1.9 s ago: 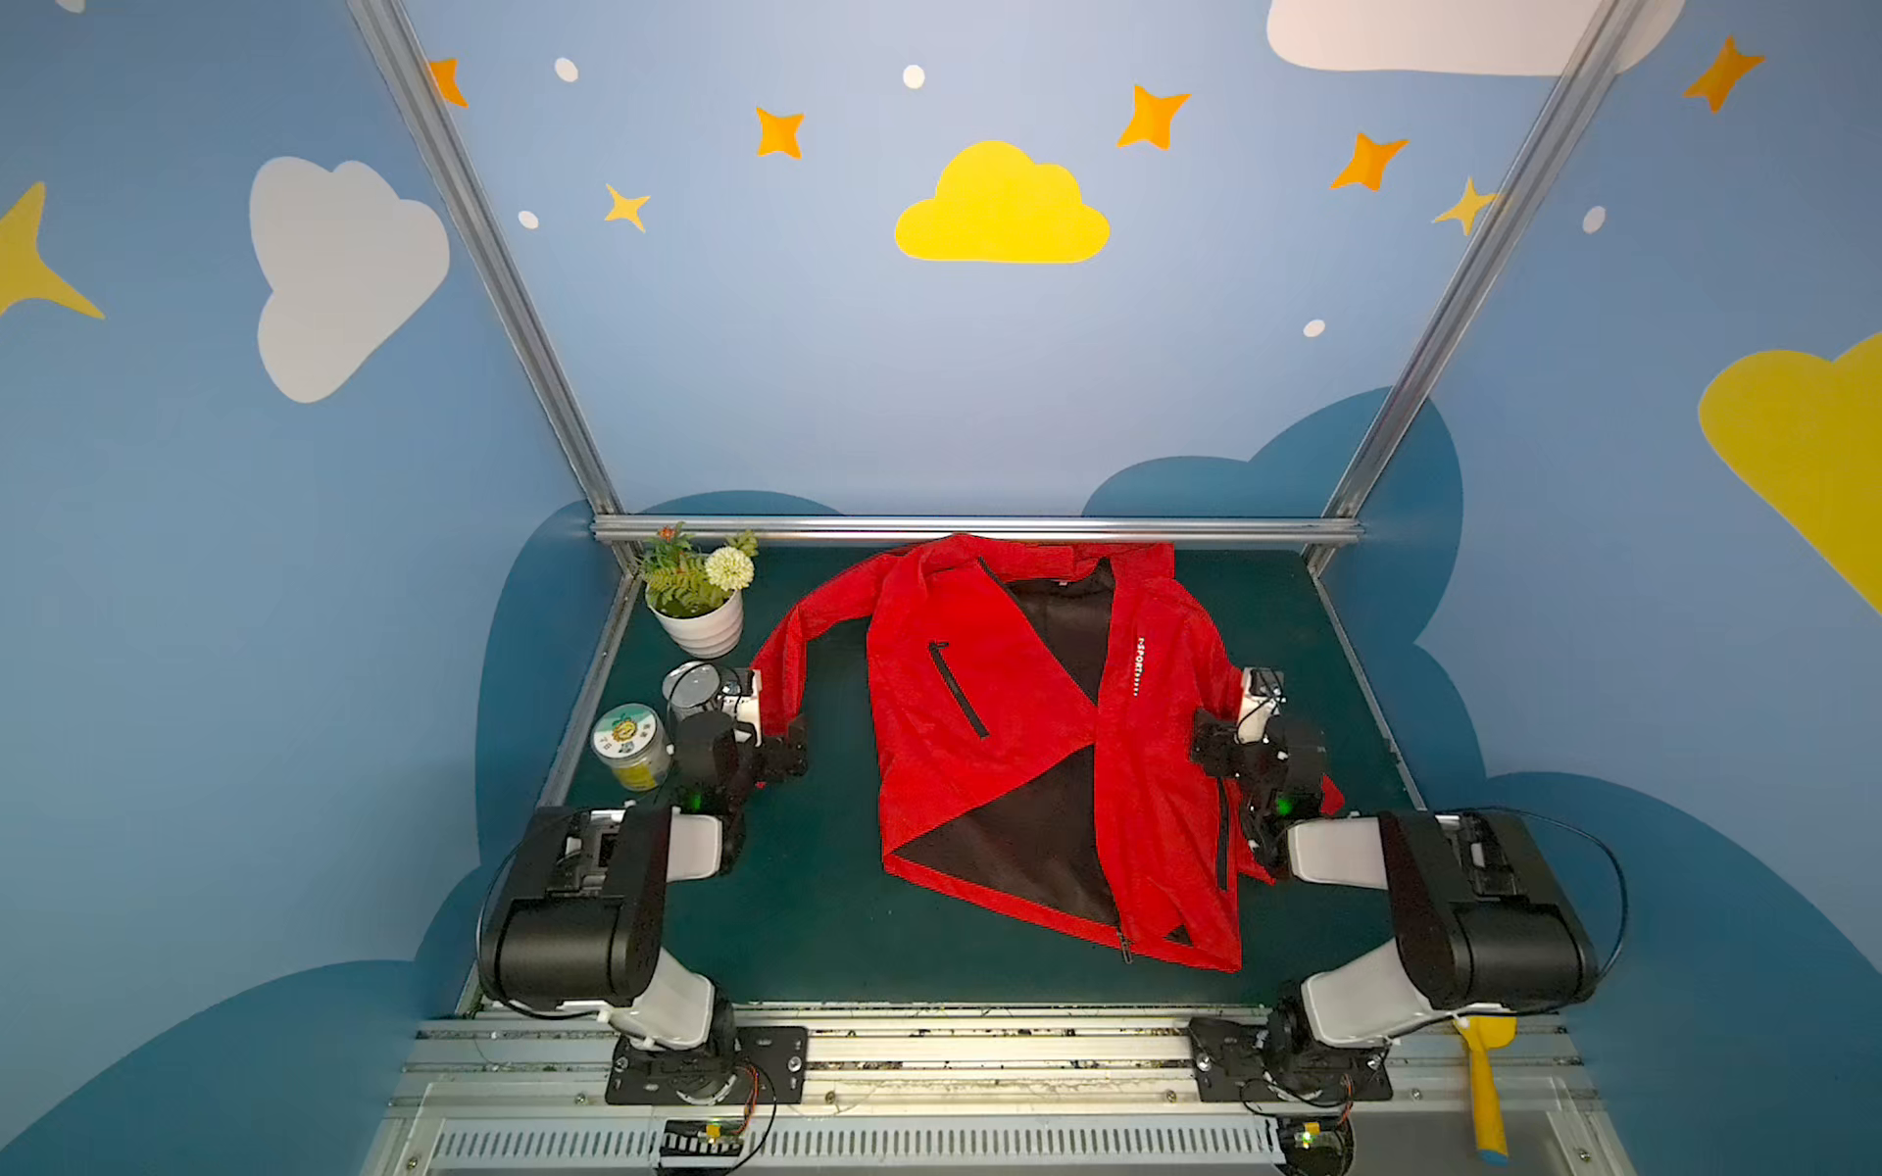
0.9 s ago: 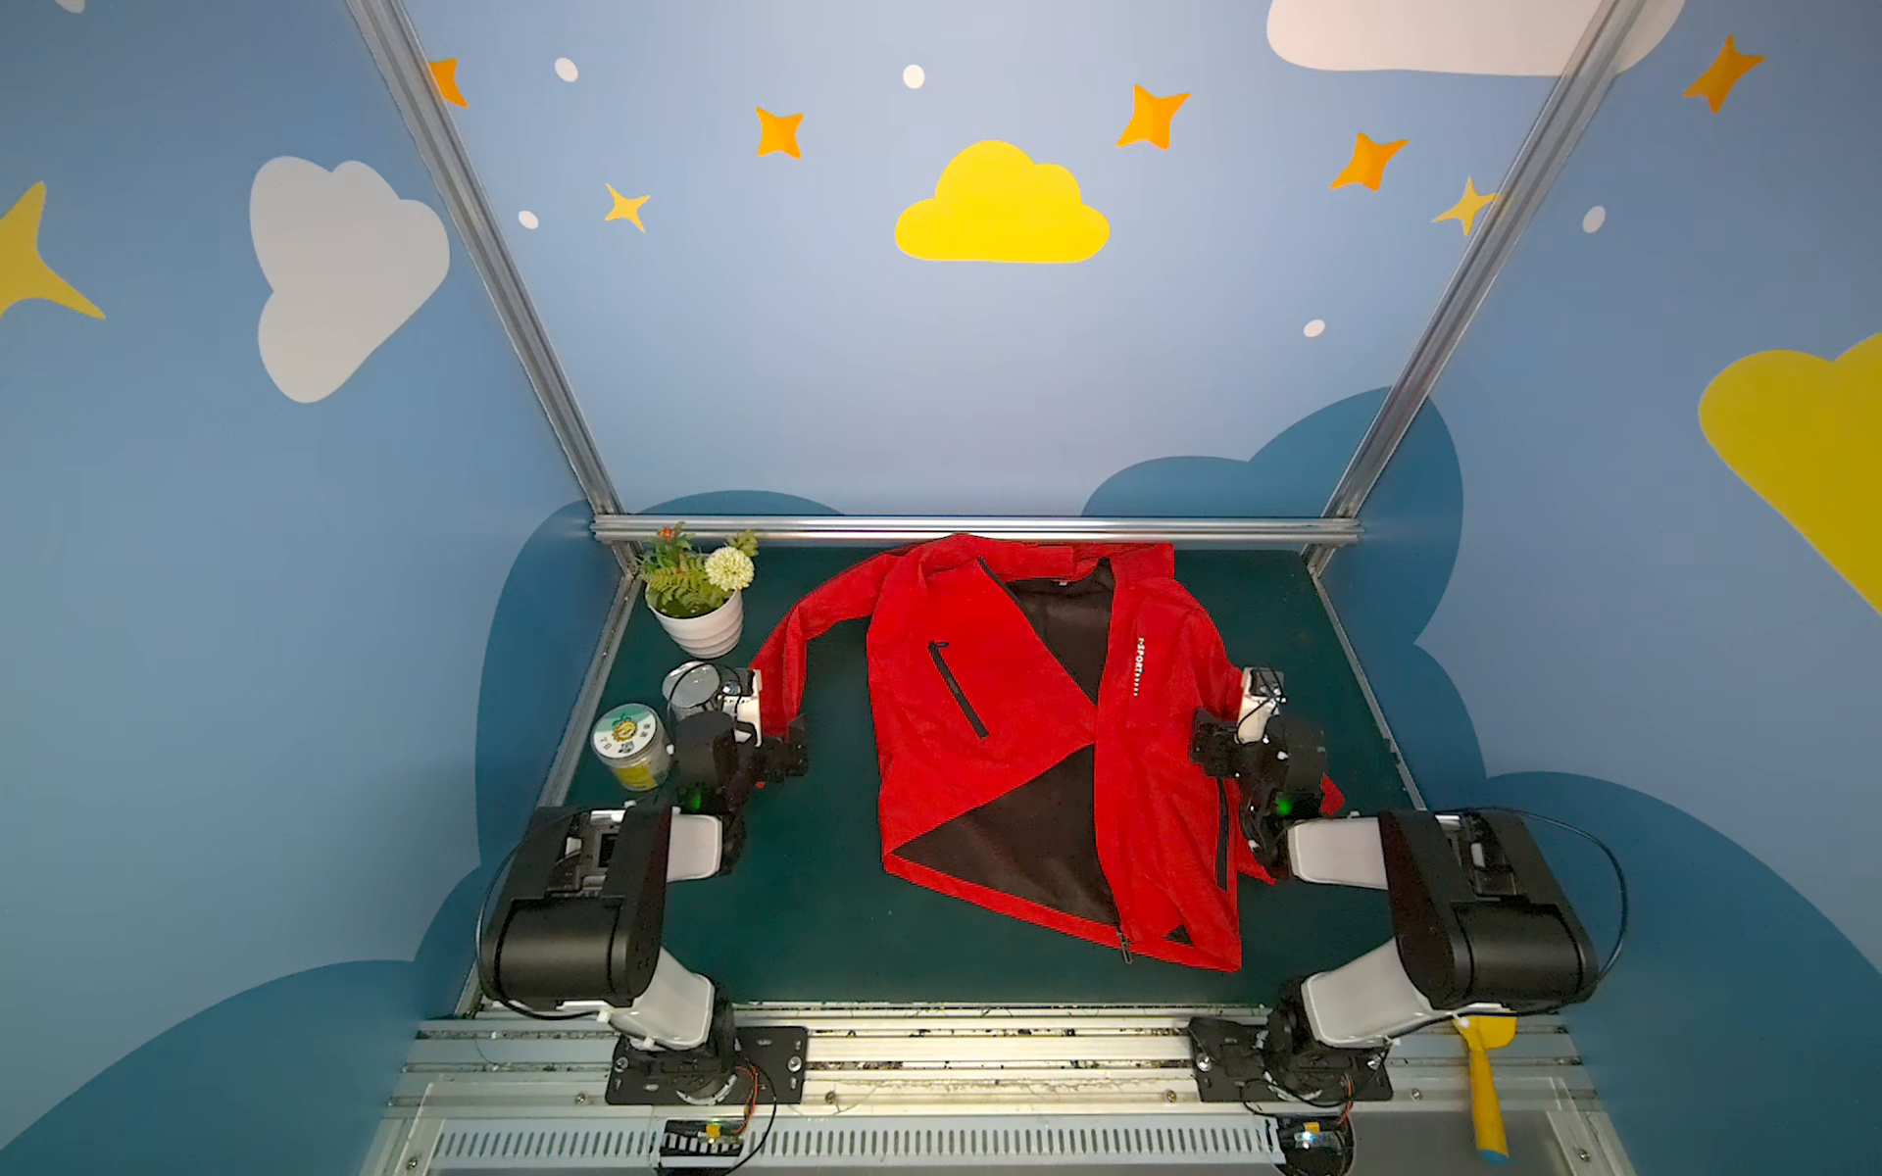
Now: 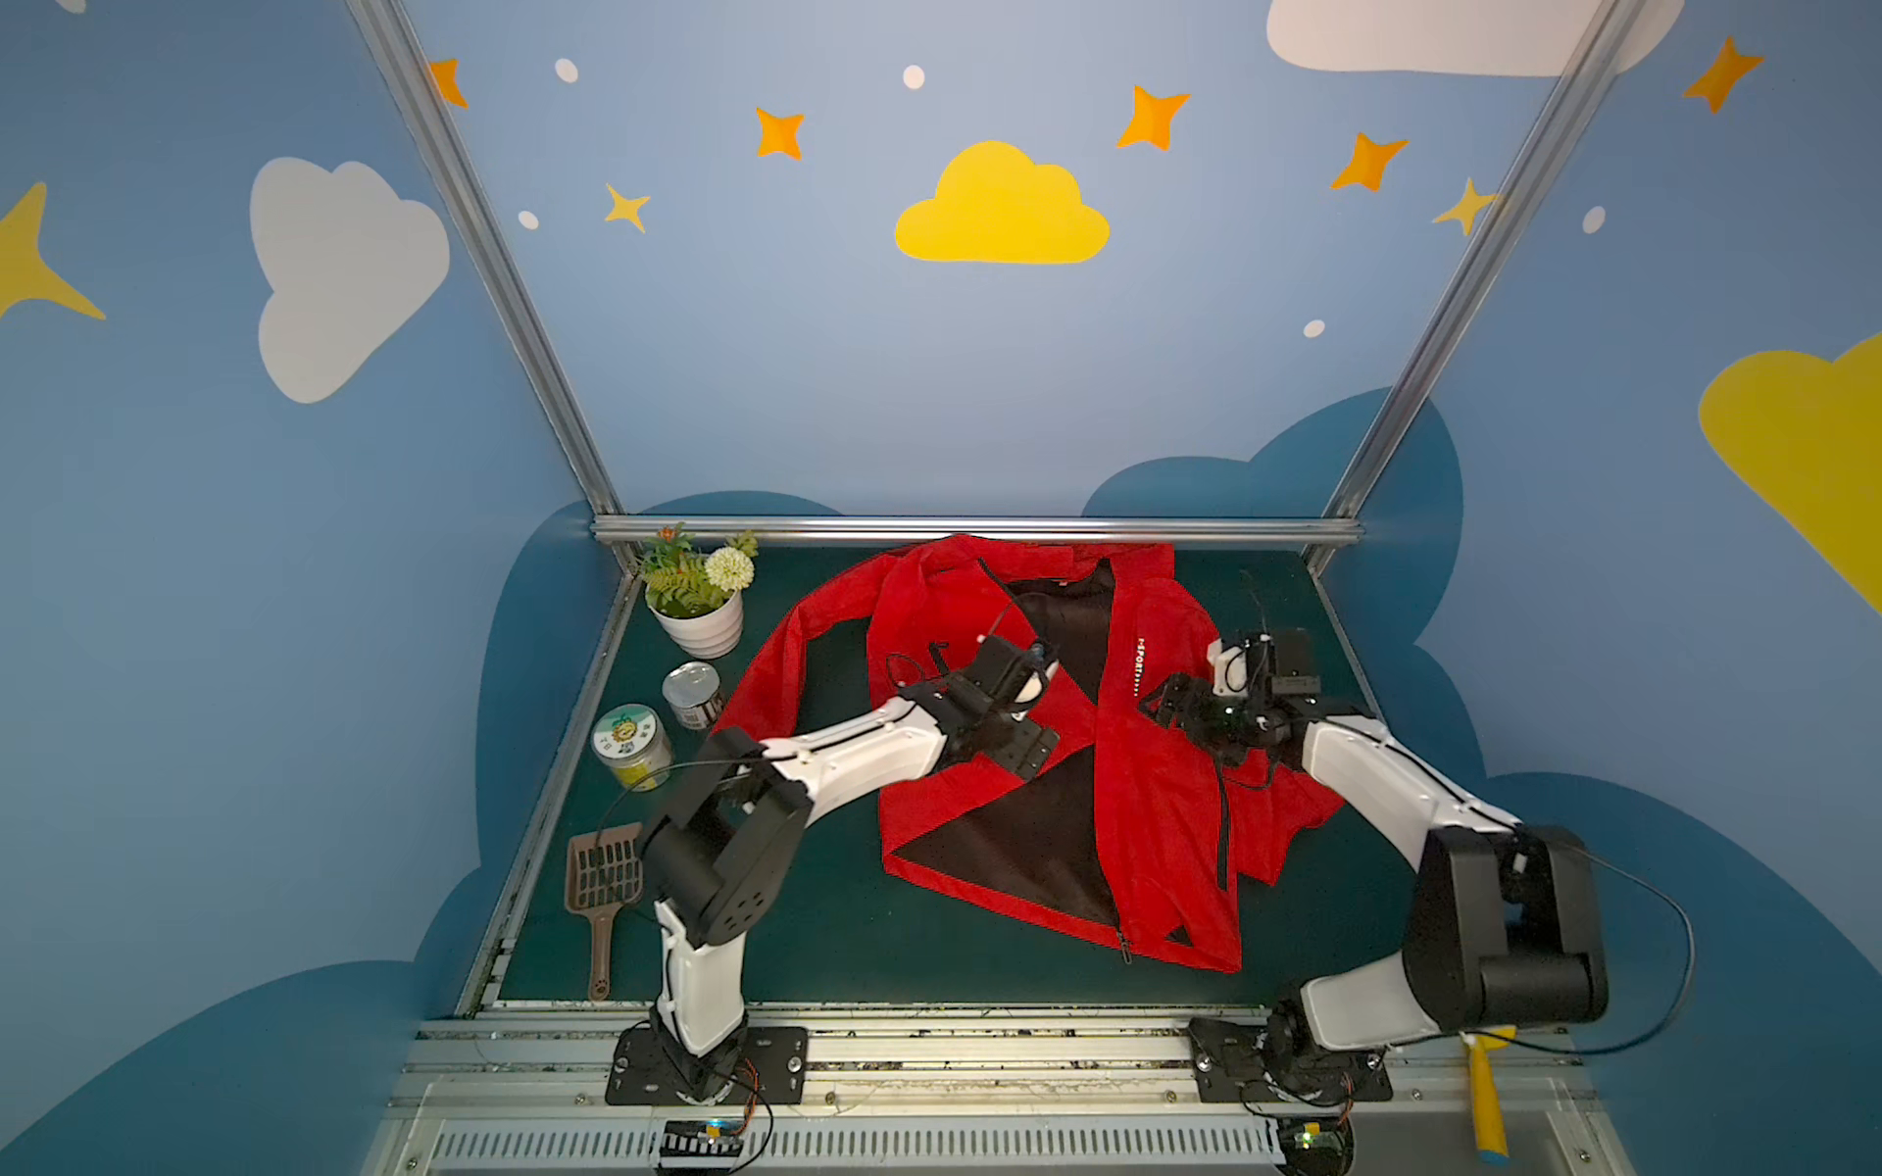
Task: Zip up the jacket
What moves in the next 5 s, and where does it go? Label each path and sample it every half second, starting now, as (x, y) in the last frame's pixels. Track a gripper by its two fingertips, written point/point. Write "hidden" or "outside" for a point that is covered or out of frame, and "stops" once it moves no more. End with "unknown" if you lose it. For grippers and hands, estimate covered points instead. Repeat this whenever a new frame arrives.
left gripper: (1059, 729)/(1038, 770) (1098, 729)/(1075, 765) (1099, 739)/(1087, 755) (1080, 746)/(1072, 755) (1061, 759)/(1052, 767) (1053, 764)/(1044, 773) (1053, 763)/(1044, 772) (1056, 761)/(1048, 771) (1083, 759)/(1081, 771) (1086, 737)/(1089, 749) (1066, 730)/(1069, 744)
right gripper: (1147, 700)/(1170, 732) (1147, 710)/(1185, 752) (1149, 714)/(1190, 758) (1152, 717)/(1191, 761) (1115, 727)/(1144, 767) (1088, 732)/(1109, 766) (1076, 733)/(1091, 757) (1069, 733)/(1077, 747) stops

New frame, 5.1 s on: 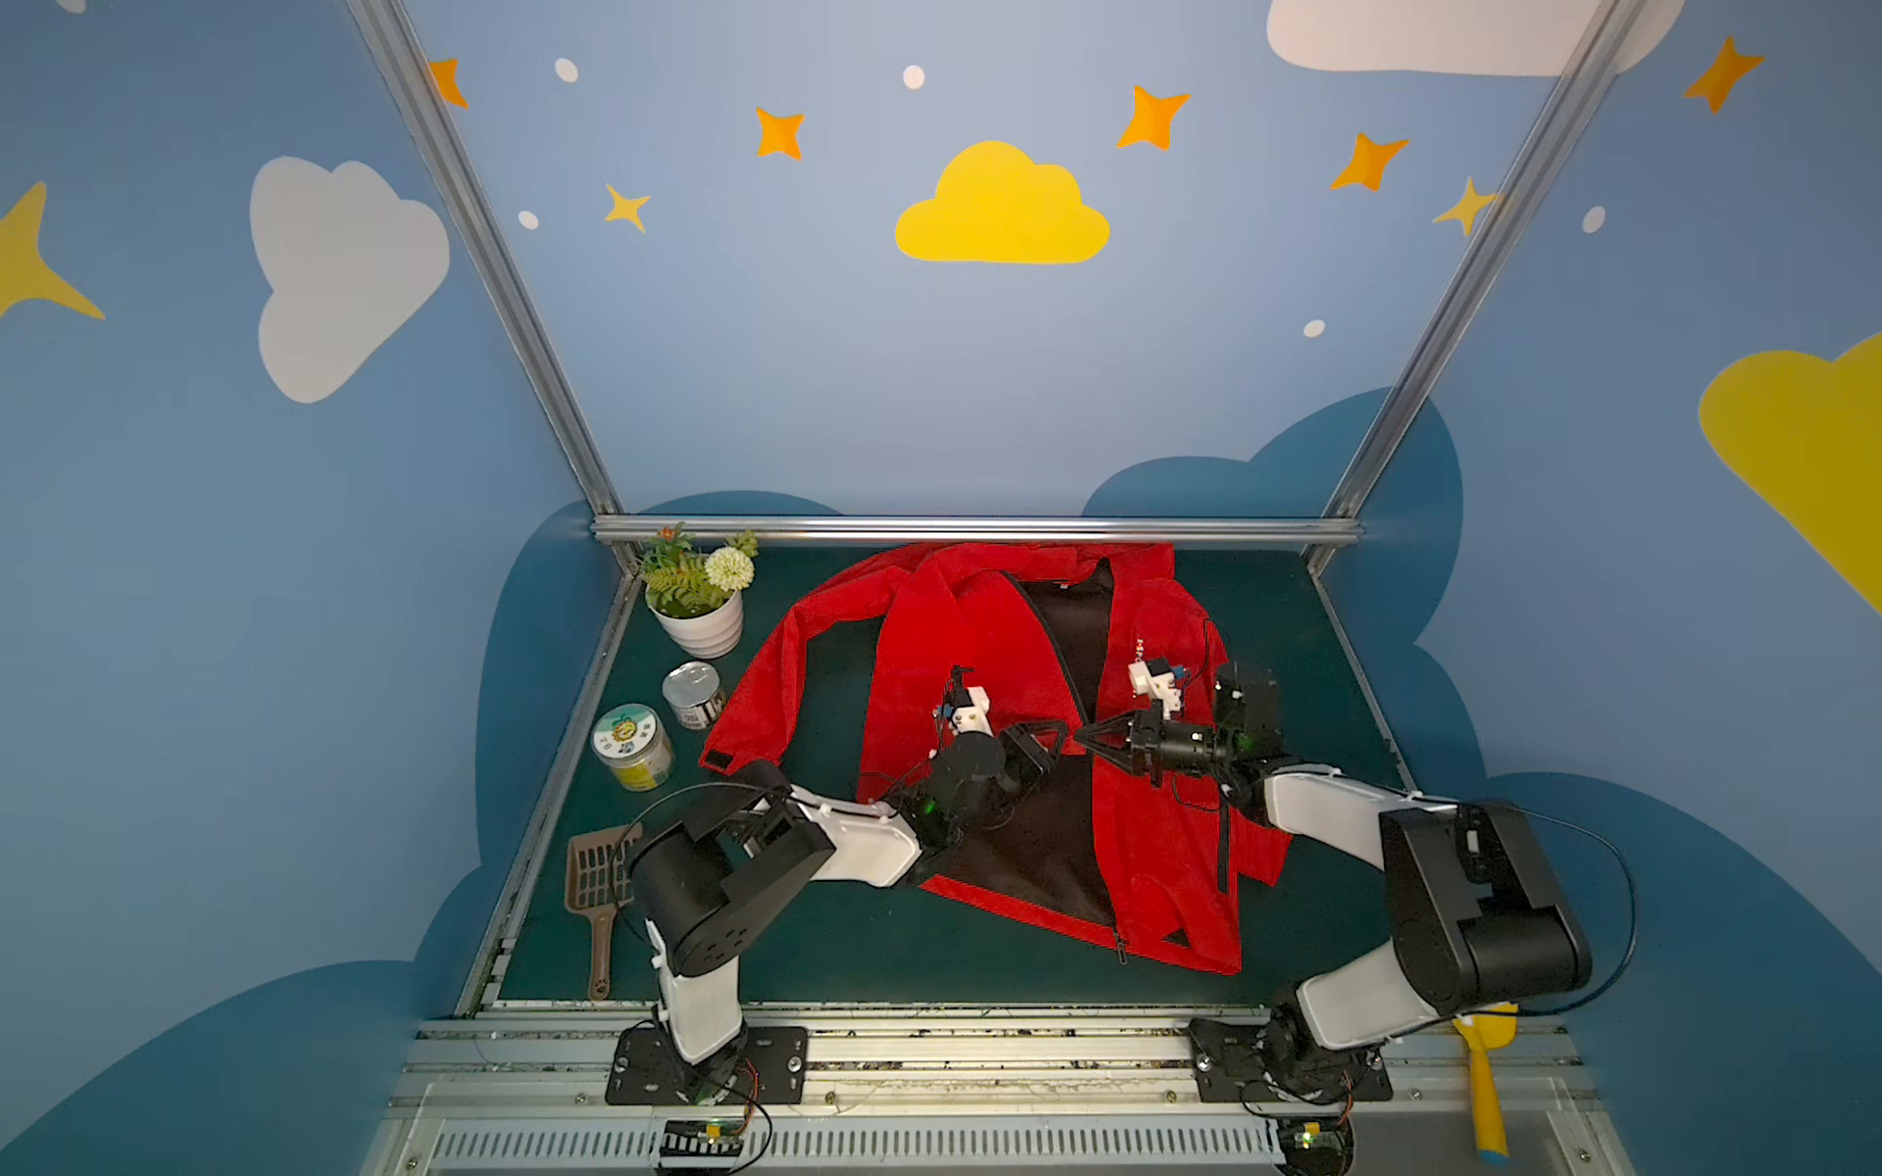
right gripper: (1076, 729)/(1076, 738) (1076, 729)/(1076, 738) (1073, 720)/(1074, 731) (1063, 708)/(1066, 725) (1060, 707)/(1063, 721) (1063, 712)/(1066, 723) (1071, 705)/(1074, 717) (1073, 697)/(1077, 709) (1058, 697)/(1063, 709) stops

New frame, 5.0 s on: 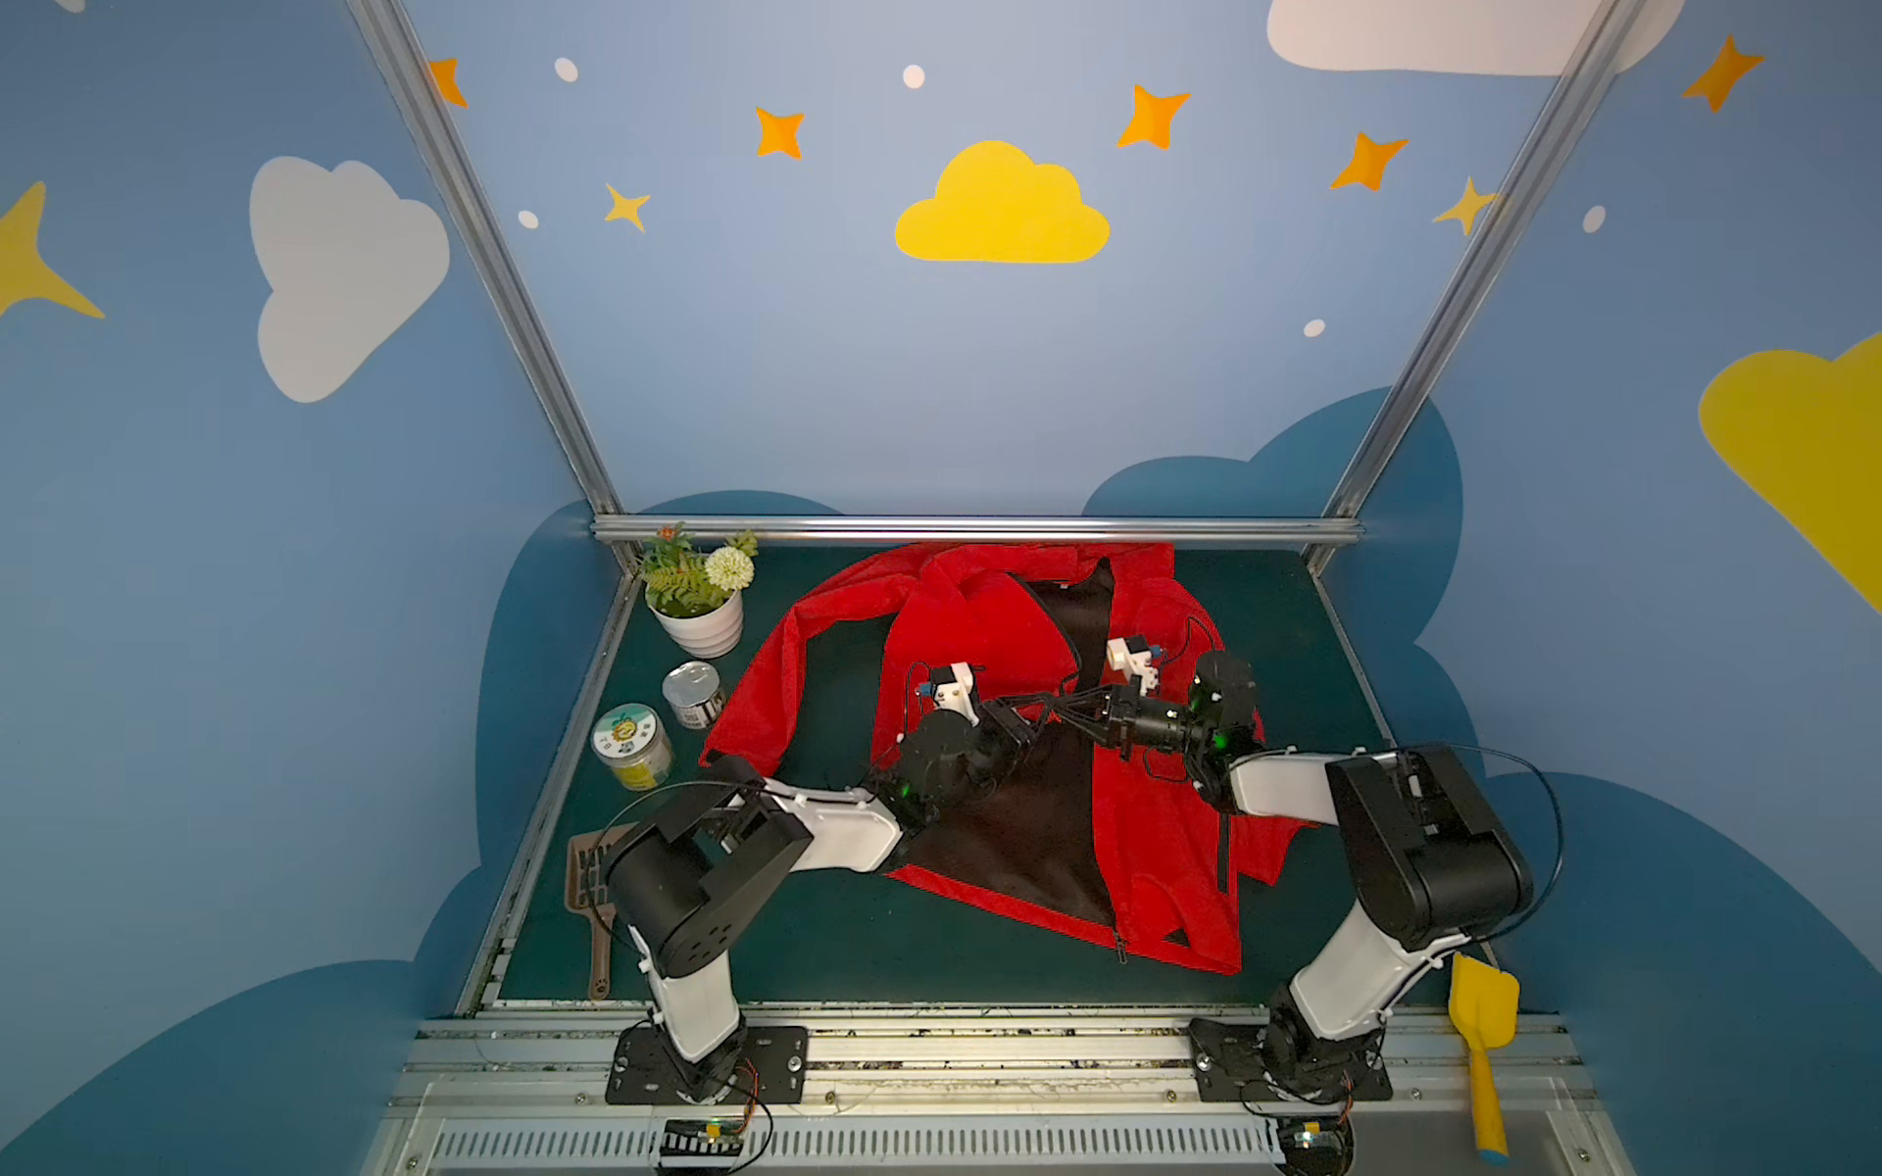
right gripper: (1044, 697)/(1050, 709) (1041, 700)/(1047, 711) (1043, 700)/(1049, 709) (1047, 697)/(1053, 706) (1053, 697)/(1059, 706) (1058, 696)/(1063, 706) (1073, 694)/(1073, 706) (1070, 697)/(1073, 709) (1071, 700)/(1075, 714) (1083, 722)/(1088, 748) (1109, 845)/(1107, 870)

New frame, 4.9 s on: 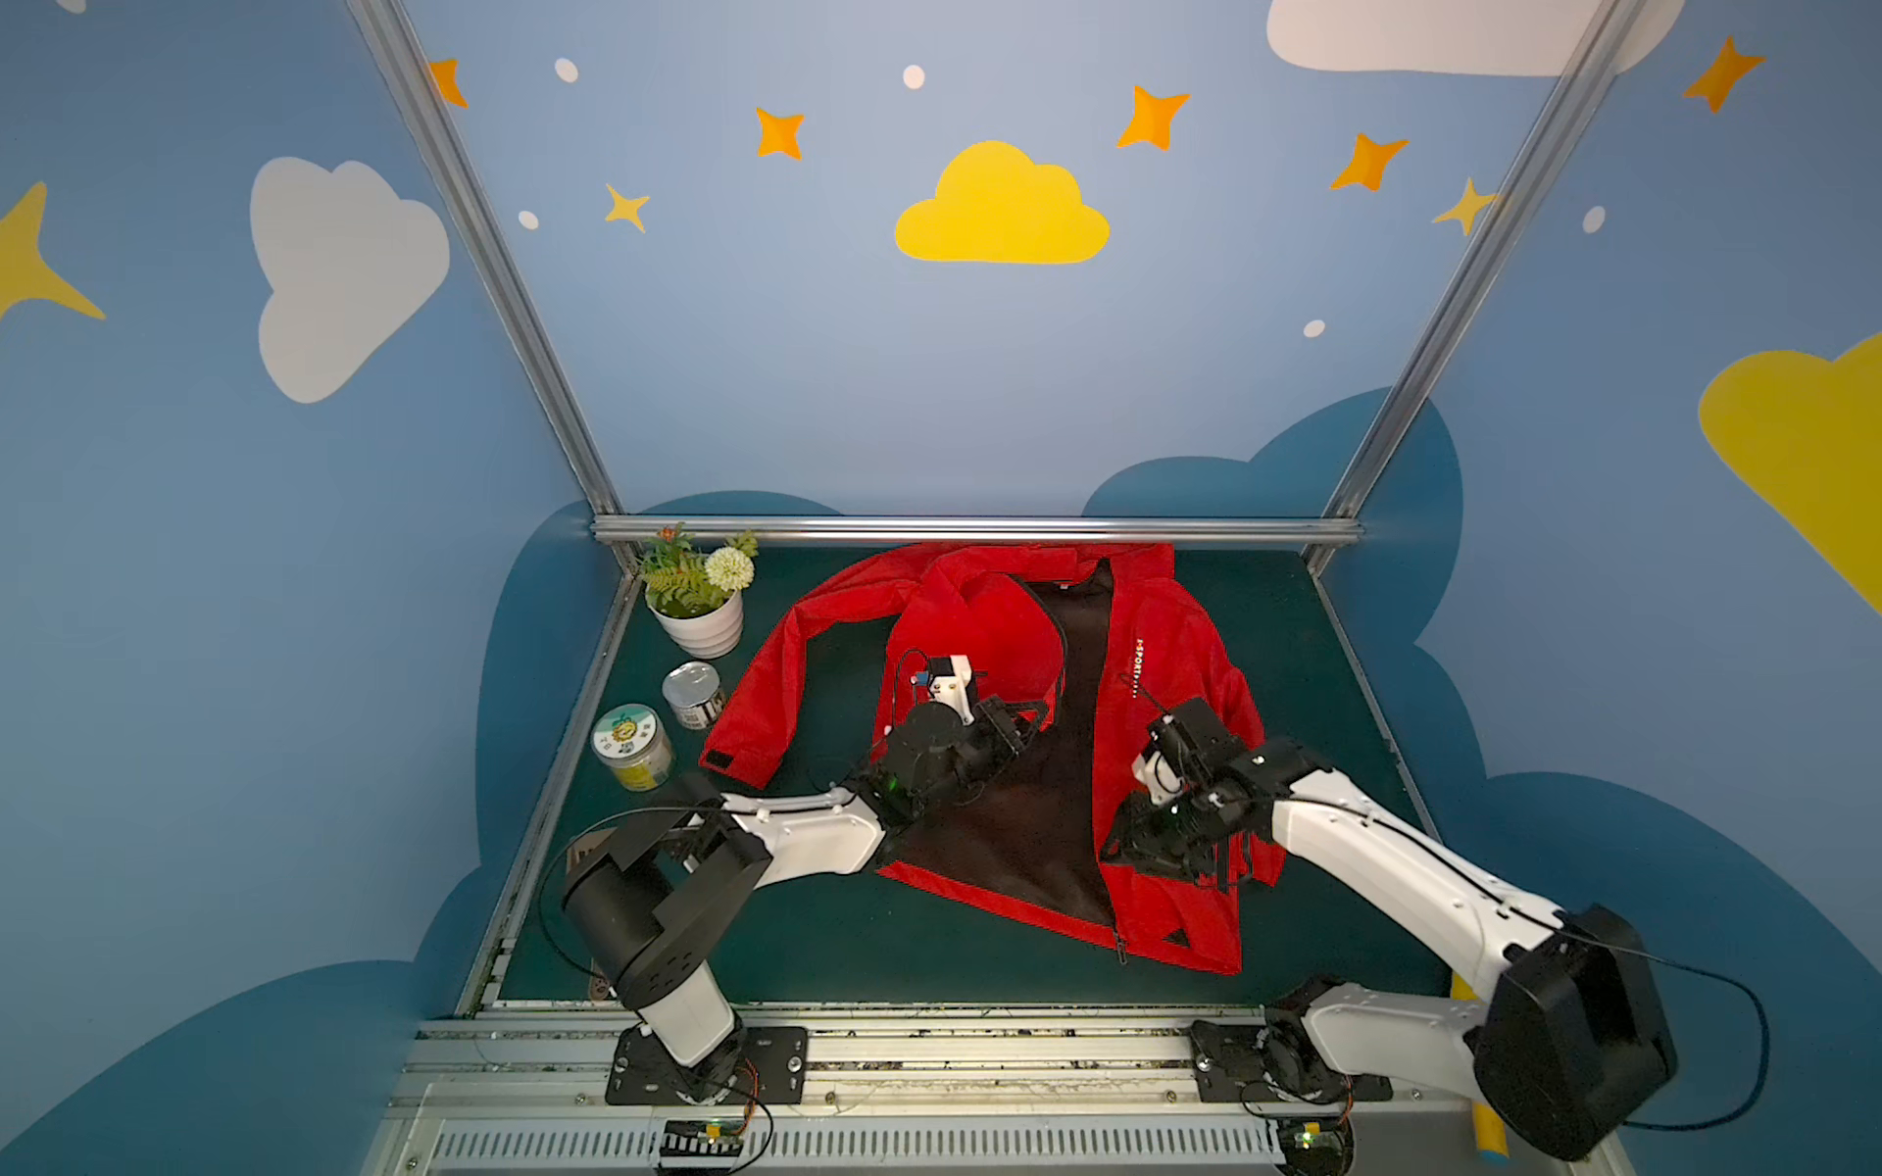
left gripper: (1038, 706)/(1038, 717) (1032, 715)/(1032, 727) (1031, 722)/(1031, 734) (1032, 723)/(1032, 735) (1034, 723)/(1034, 735) (1038, 702)/(1040, 711) (1048, 620)/(1054, 628) (1061, 609)/(1067, 618) (1072, 593)/(1077, 601) (1087, 567)/(1093, 574) (1100, 541)/(1106, 547)
right gripper: (1109, 838)/(1106, 861) (1111, 876)/(1113, 906) (1113, 898)/(1119, 929) (1120, 904)/(1124, 933) (1121, 913)/(1124, 931) (1115, 874)/(1118, 884) (1098, 741)/(1101, 750) (1116, 658)/(1116, 667) (1117, 634)/(1117, 642) (1138, 606)/(1136, 615) (1156, 576)/(1153, 585)

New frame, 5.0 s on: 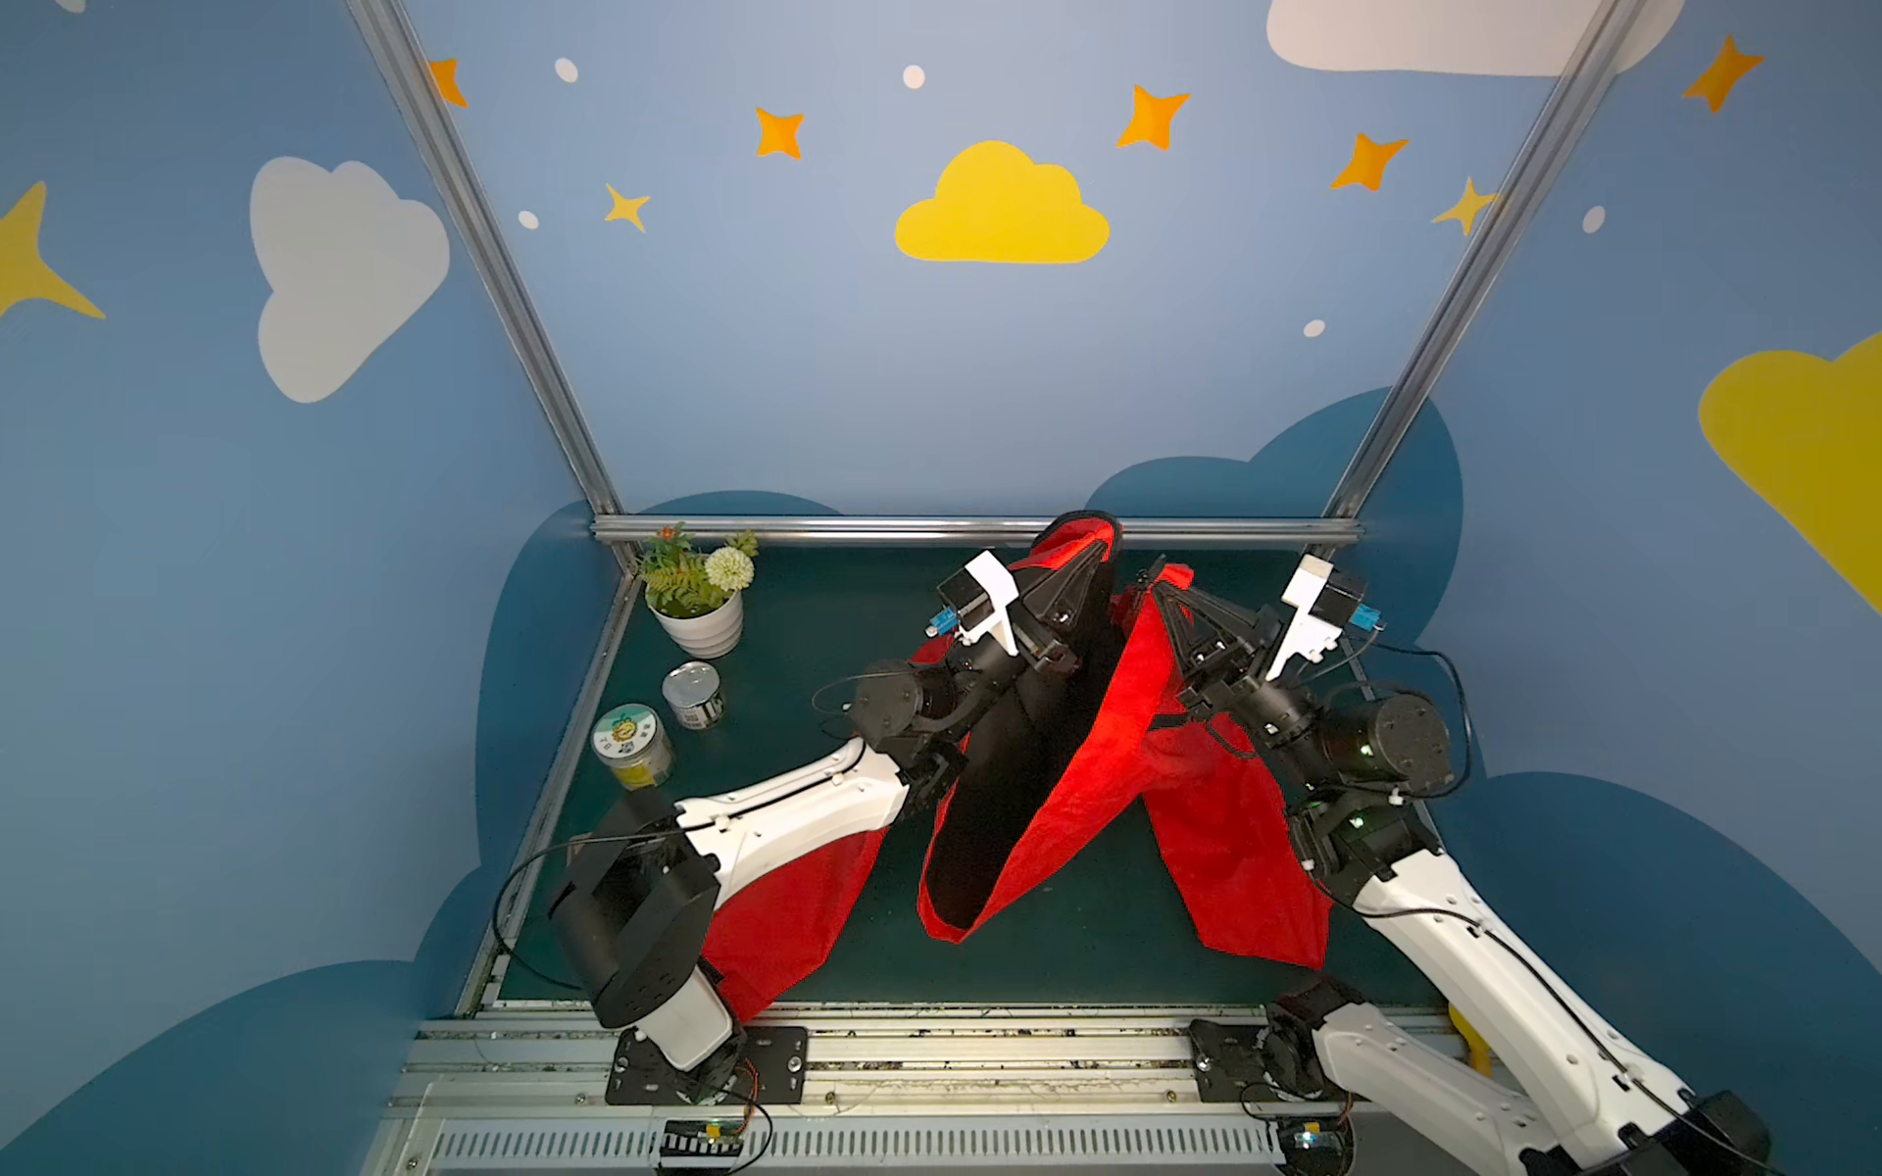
right gripper: (1156, 576)/(1153, 585) (1141, 564)/(1138, 573) (1138, 562)/(1135, 570) (1138, 564)/(1135, 573) (1143, 558)/(1140, 566) (1148, 551)/(1145, 560) (1152, 550)/(1149, 559) (1150, 550)/(1147, 559) (1150, 555)/(1147, 564) (1152, 549)/(1149, 558) (1148, 537)/(1142, 546)

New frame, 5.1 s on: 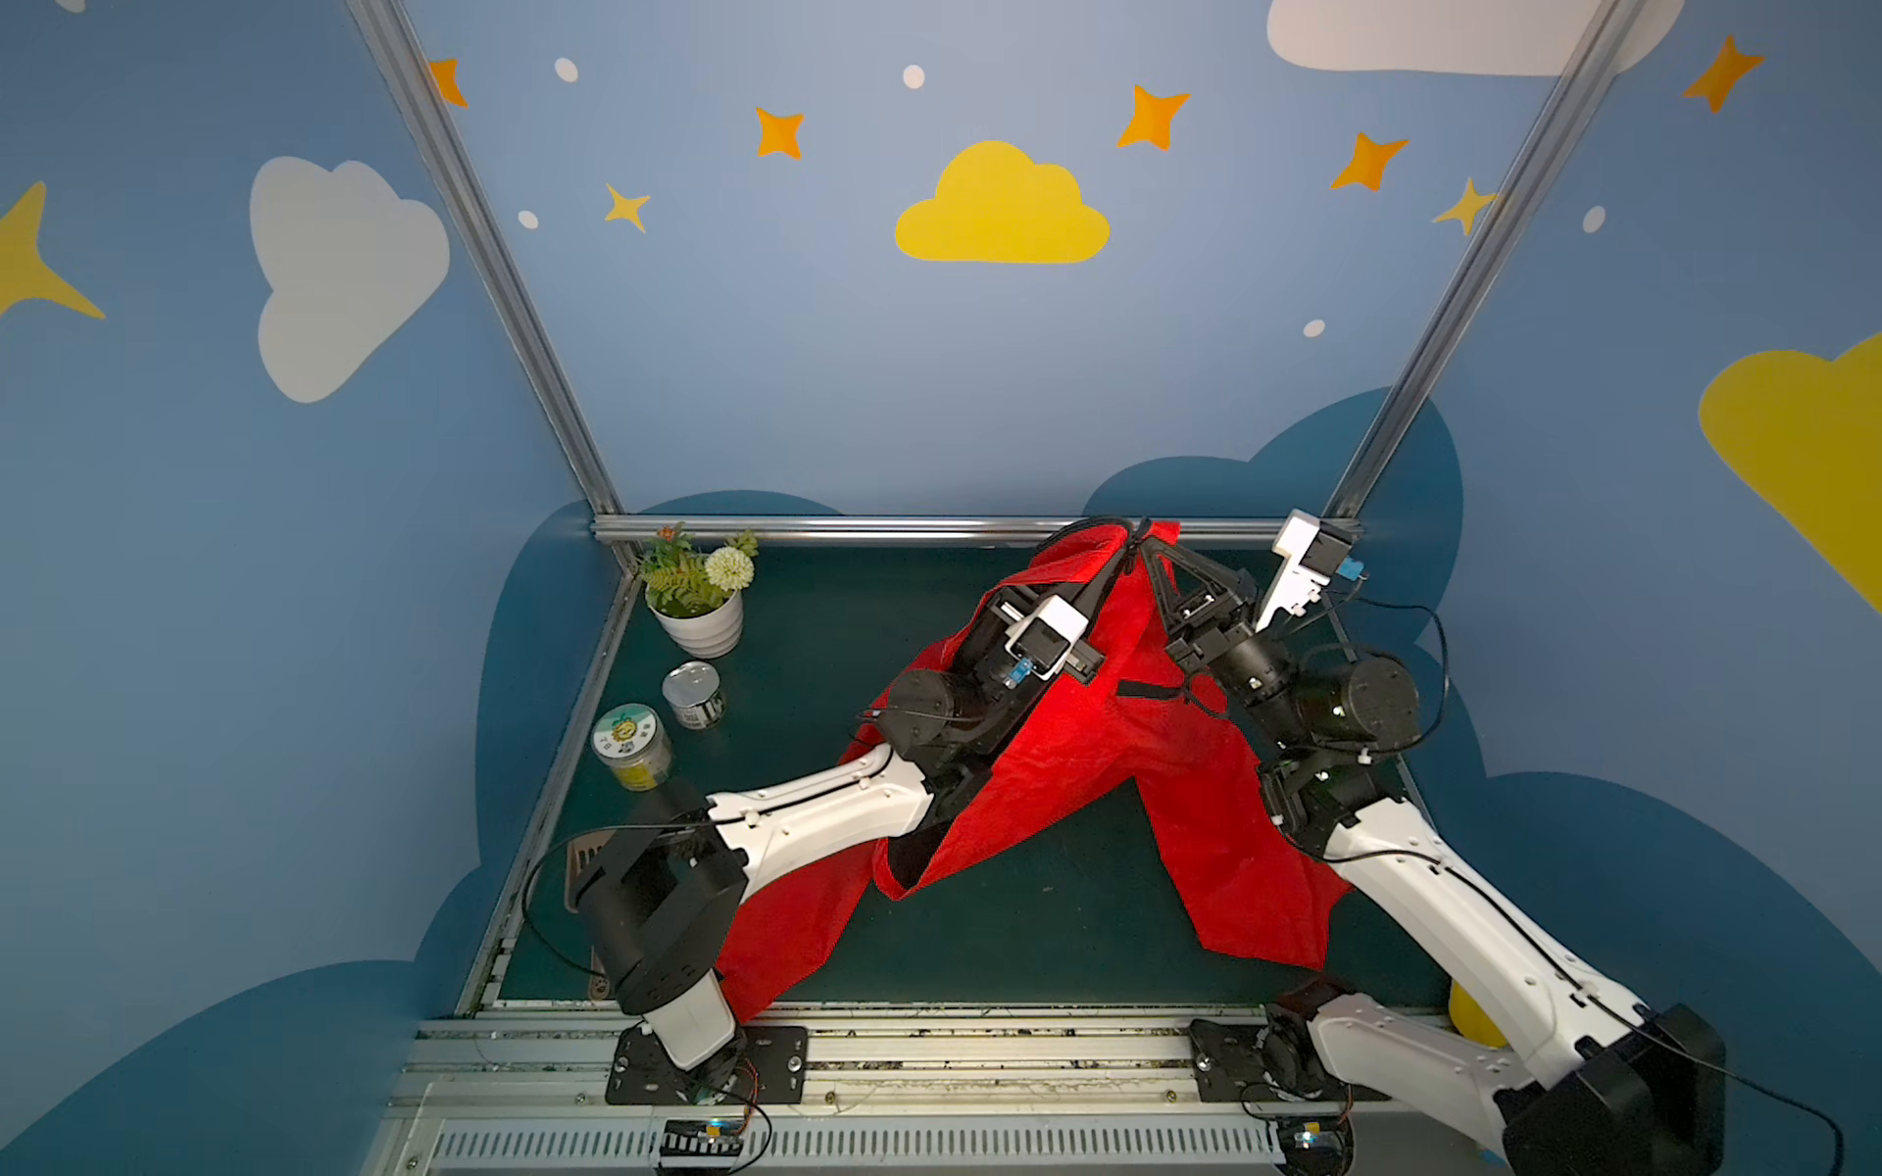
red jacket: (1044, 756) (1044, 756) (1044, 781) (1040, 792) stops
left gripper: (1123, 544)/(1129, 550) (1112, 547)/(1118, 553) (1084, 612)/(1090, 620) (1064, 660)/(1069, 669) (1052, 670)/(1054, 682) (1037, 671)/(1037, 683) (1028, 689)/(1025, 700) (1014, 691)/(1011, 703) stops
right gripper: (1147, 535)/(1141, 544) (1144, 535)/(1138, 544) (1116, 614)/(1112, 623) (1093, 659)/(1090, 668) (1092, 666)/(1087, 677) (1094, 684)/(1082, 704) (1053, 711)/(1041, 729) (1016, 702)/(1004, 717) (999, 697)/(987, 712) stops

